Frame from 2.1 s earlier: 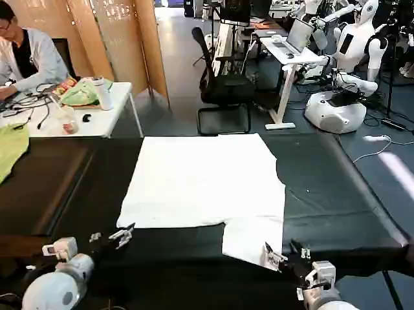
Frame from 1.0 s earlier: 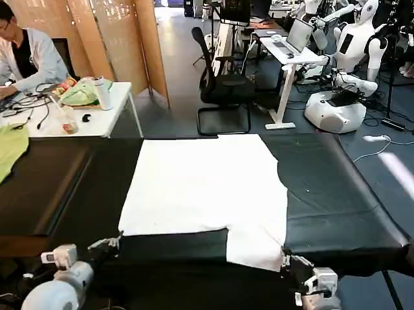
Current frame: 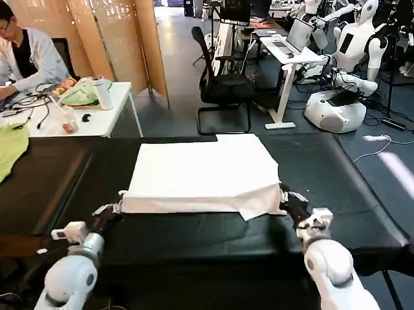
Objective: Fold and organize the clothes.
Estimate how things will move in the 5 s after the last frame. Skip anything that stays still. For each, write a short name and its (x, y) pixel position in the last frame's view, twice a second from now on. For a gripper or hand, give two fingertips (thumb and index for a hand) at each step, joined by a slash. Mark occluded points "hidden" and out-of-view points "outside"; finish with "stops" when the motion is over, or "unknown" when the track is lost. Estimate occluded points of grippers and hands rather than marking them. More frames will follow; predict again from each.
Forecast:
white printed T-shirt: (206, 176) (206, 174) (207, 173) (209, 180) (212, 189) (213, 195) (213, 200) stops
left gripper: (121, 196)/(124, 195) (117, 198)/(132, 196) (113, 199)/(139, 197) (115, 208)/(134, 206) (119, 219)/(127, 217) (111, 221)/(125, 219) (97, 216)/(126, 216) (113, 179)/(137, 180) (134, 166)/(145, 168) (139, 165)/(146, 167) (143, 165)/(147, 166)
right gripper: (279, 185)/(282, 184) (274, 190)/(286, 188) (269, 195)/(290, 191) (278, 208)/(293, 205) (290, 224)/(297, 222) (292, 222)/(303, 220) (287, 209)/(312, 203) (270, 171)/(294, 166) (254, 155)/(267, 150) (253, 154)/(261, 148) (256, 151)/(262, 148)
human hand: outside outside outside outside outside outside outside (411, 152)/(398, 143) (403, 156)/(391, 146) stops

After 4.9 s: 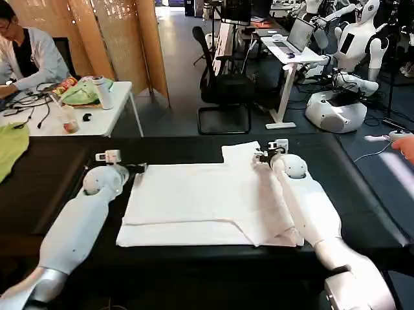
white printed T-shirt: (213, 201) (213, 199) (210, 199) (209, 208) (209, 214) (209, 216) (209, 216) (209, 216) (208, 213) (204, 212) (204, 212)
left gripper: (144, 165)/(147, 166) (142, 165)/(146, 165) (135, 163)/(138, 163) (128, 182)/(130, 181) (125, 205)/(128, 204) (125, 213)/(130, 212) (126, 208)/(132, 206) (126, 203)/(135, 201) (129, 198)/(132, 196) (128, 189)/(133, 187) (106, 192)/(135, 192)
right gripper: (255, 152)/(261, 149) (262, 150)/(265, 148) (263, 151)/(265, 149) (276, 172)/(278, 170) (280, 195)/(283, 192) (277, 200)/(282, 197) (275, 192)/(282, 190) (272, 184)/(283, 184) (279, 183)/(283, 181) (271, 183)/(280, 182) (267, 187)/(290, 186)

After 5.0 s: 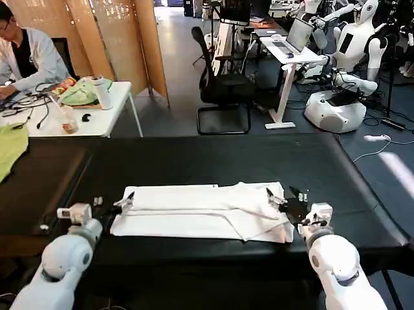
white printed T-shirt: (204, 212) (205, 212) (205, 212) (196, 212) (161, 211) (175, 211) (189, 212) (195, 212) stops
left gripper: (106, 192)/(135, 192) (108, 205)/(131, 203) (117, 208)/(129, 207) (116, 210)/(119, 208) (89, 204)/(92, 202) (139, 202)/(142, 199) (188, 200)/(192, 197) (212, 198)/(220, 196) (201, 193)/(217, 194) (168, 188)/(193, 189) (148, 199)/(177, 198)
right gripper: (267, 187)/(290, 186) (264, 189)/(287, 188) (262, 189)/(286, 188) (262, 190)/(286, 188) (264, 192)/(288, 190) (267, 198)/(291, 196) (269, 204)/(294, 202) (268, 206)/(293, 204) (253, 205)/(277, 201) (232, 203)/(254, 196) (236, 199)/(260, 190)

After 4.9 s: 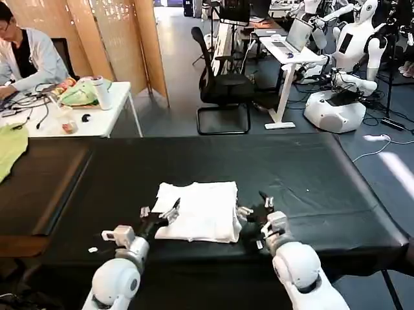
white printed T-shirt: (195, 212) (195, 212) (164, 207) (134, 202) (115, 199) (143, 207) (162, 213) (166, 214) (181, 212) (191, 211) (191, 211)
left gripper: (150, 198)/(180, 198) (140, 205)/(167, 200) (118, 196)/(136, 192) (95, 187)/(105, 184) (87, 181)/(92, 180) (141, 186)/(148, 187) (168, 187)/(183, 191) (157, 183)/(181, 194) (144, 188)/(173, 195) (133, 196)/(167, 199) (115, 218)/(153, 218)
right gripper: (235, 201)/(259, 191) (239, 190)/(263, 186) (241, 190)/(264, 186) (242, 189)/(266, 186) (242, 191)/(266, 187) (233, 201)/(255, 197) (217, 211)/(239, 207) (203, 218)/(218, 216) (219, 213)/(227, 212) (237, 207)/(257, 200) (255, 218)/(283, 209)

